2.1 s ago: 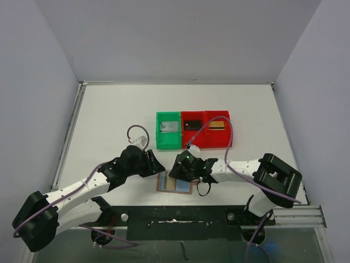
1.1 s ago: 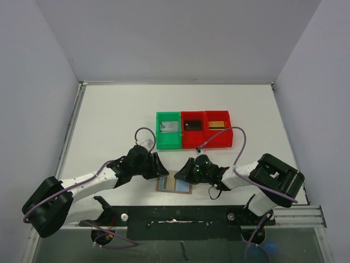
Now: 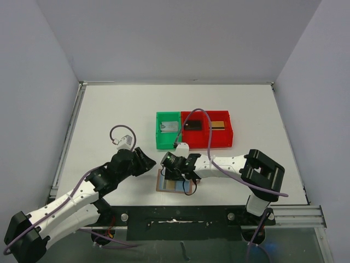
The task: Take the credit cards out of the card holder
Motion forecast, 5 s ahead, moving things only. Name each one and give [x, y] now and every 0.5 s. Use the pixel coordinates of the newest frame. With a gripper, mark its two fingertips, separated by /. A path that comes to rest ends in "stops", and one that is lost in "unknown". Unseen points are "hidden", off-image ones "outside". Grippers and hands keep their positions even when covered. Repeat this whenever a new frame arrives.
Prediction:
robot's left gripper: [150, 165]/[155, 162] [150, 166]/[155, 163] [159, 174]/[163, 172] [162, 165]/[167, 163] [154, 166]/[158, 164] [152, 167]/[156, 165] [151, 167]/[155, 165] [153, 168]/[158, 166] [160, 173]/[165, 171] [161, 168]/[166, 166] [148, 159]/[154, 156]

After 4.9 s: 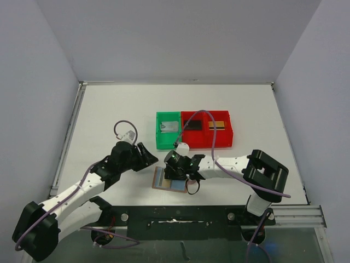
robot's left gripper: [152, 162]/[158, 160] [145, 162]/[150, 159] [143, 163]/[148, 159] [152, 167]/[158, 165] [161, 163]/[167, 162] [165, 167]/[171, 167] [165, 163]/[171, 163] [166, 168]/[170, 168] [166, 171]/[170, 171] [156, 166]/[160, 165] [134, 163]/[140, 159]

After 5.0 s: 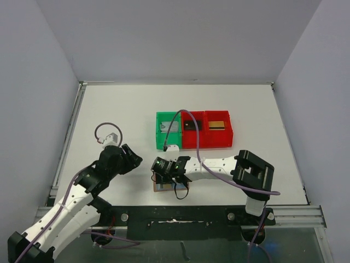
robot's left gripper: [135, 163]/[141, 159] [128, 163]/[135, 159] [127, 164]/[134, 159] [131, 165]/[138, 160] [145, 174]/[151, 171] [155, 187]/[159, 185] [157, 187]/[161, 185] [154, 183]/[158, 180] [157, 175]/[162, 173] [161, 175]/[165, 173] [160, 181]/[163, 179]
robot's right gripper: [161, 178]/[175, 178] [160, 177]/[173, 176] [157, 178]/[169, 177] stops

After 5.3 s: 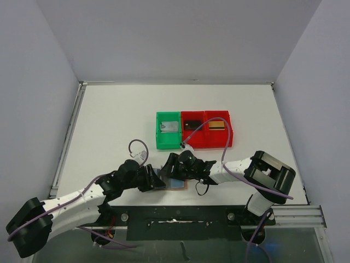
gold credit card: [165, 178] [167, 177] [174, 177] [177, 178] [177, 178] [177, 178] [176, 178] [174, 177] [170, 173] [167, 164] [170, 157]
robot's left gripper: [161, 186]/[165, 185] [164, 183]/[168, 182] [175, 179]/[179, 178] [176, 177]/[180, 177] [166, 176]/[170, 175] [169, 180]/[174, 178] [174, 180]/[176, 178] [173, 178]/[173, 178] [166, 176]/[166, 176] [164, 167]/[164, 167] [168, 159]/[168, 159]
robot's right gripper: [160, 174]/[167, 176] [159, 173]/[169, 176] [174, 165]/[187, 171] [191, 172]/[197, 175] [178, 174]/[182, 175] [179, 178]/[183, 179] [177, 178]/[181, 179] [178, 177]/[181, 179] [179, 176]/[183, 178] [186, 155]/[201, 158] [203, 143]/[214, 146]

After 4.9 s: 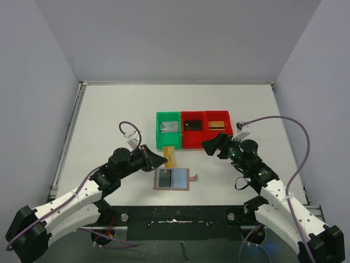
gold credit card: [170, 157] [175, 157] [181, 157] [184, 159] [194, 145] [217, 127] [222, 124] [216, 125] [217, 125] hidden hidden
robot's left gripper: [167, 159]/[167, 159] [174, 157]/[174, 157] [178, 159]/[178, 159] [180, 162]/[180, 162] [163, 151]/[170, 151] [129, 139]/[143, 137] [124, 146]/[137, 143] stops
robot's right gripper: [201, 143]/[214, 145] [196, 153]/[202, 153] [184, 163]/[186, 162] [185, 160]/[185, 159] [194, 147]/[194, 147] [231, 123]/[231, 123] [223, 123]/[223, 123] [220, 129]/[220, 129] [218, 122]/[218, 122] [216, 125]/[217, 121] [215, 126]/[218, 120]

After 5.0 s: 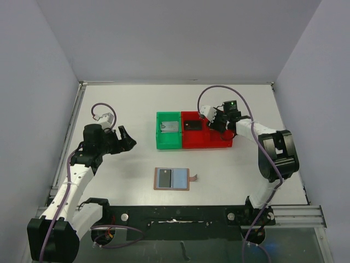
robot's left gripper: [123, 144]/[136, 142] [126, 145]/[138, 142] [139, 162]/[147, 158] [153, 172]/[159, 169] [155, 175]/[160, 173] [156, 178]/[160, 176] [161, 175]/[163, 175] [162, 174]/[165, 173] [163, 177]/[164, 177] stops
robot's right gripper: [215, 126]/[218, 120] [206, 112]/[224, 101] [191, 154]/[201, 158] [174, 169]/[180, 171] [166, 174]/[170, 175] [165, 175]/[170, 177] [168, 175]/[171, 176] [168, 174]/[171, 174] [170, 177]/[172, 177] [172, 177]/[172, 177] [174, 179]/[174, 179]

